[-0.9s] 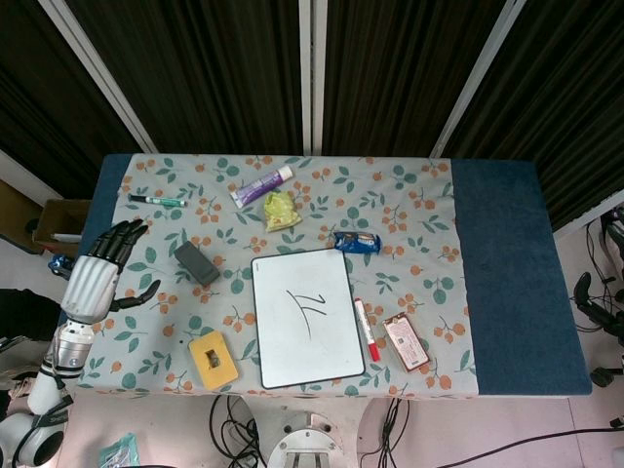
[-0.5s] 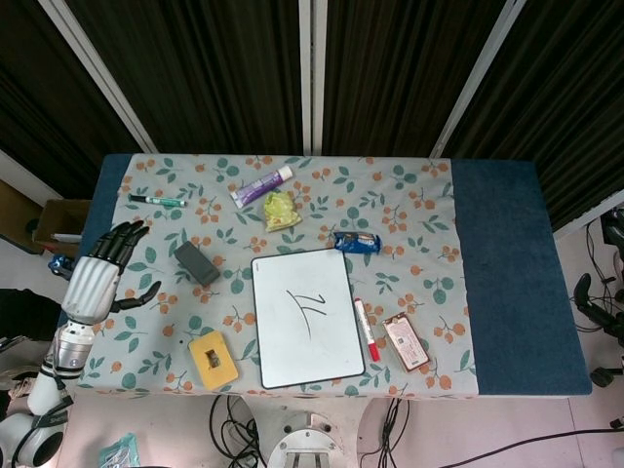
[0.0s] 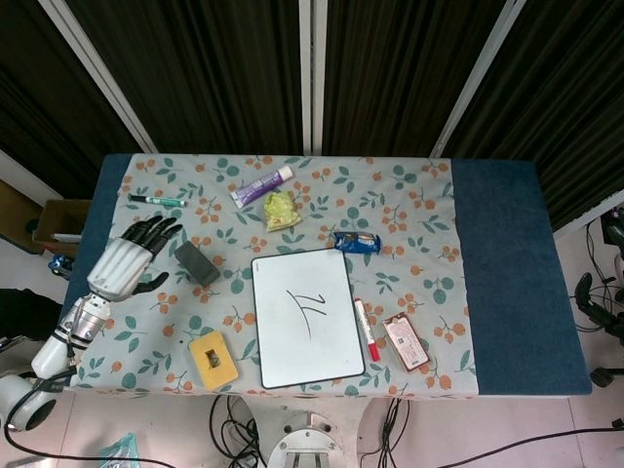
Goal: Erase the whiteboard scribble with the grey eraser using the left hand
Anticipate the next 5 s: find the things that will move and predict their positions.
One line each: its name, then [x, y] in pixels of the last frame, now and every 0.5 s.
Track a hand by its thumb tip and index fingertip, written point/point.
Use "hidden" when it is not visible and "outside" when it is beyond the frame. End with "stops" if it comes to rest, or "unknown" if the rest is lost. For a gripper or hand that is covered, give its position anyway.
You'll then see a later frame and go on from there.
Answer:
grey eraser: [197, 263] [197, 263] [197, 263] [197, 264] [200, 266] [225, 275] [274, 320] [301, 337] [305, 318] [295, 284] [315, 298]
five-fingered robot hand: [168, 274]/[182, 226] [183, 282]/[214, 247] [189, 281]/[222, 254] [190, 278]/[215, 255] [194, 277]/[215, 257] [217, 287]/[239, 266] [266, 328]/[292, 312] [293, 344]/[319, 330] [297, 327]/[323, 312] [290, 294]/[312, 274] [309, 309]/[332, 290]

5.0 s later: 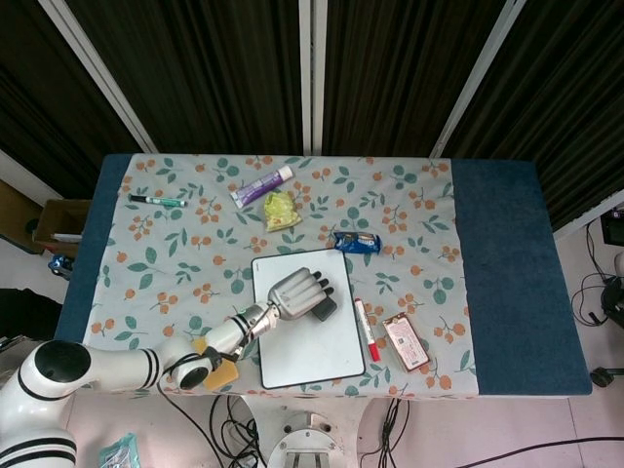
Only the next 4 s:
grey eraser: [315, 298] [332, 334] [334, 316] [319, 287] [280, 268] [226, 252] [207, 259] stops
five-fingered robot hand: [309, 309]/[332, 290] [325, 343]/[352, 328] [327, 326]/[352, 308] [313, 297]/[336, 278] [275, 280]/[297, 257] [222, 266]/[240, 241] [204, 273]/[221, 246] [194, 272]/[217, 230] [121, 315]/[106, 256]

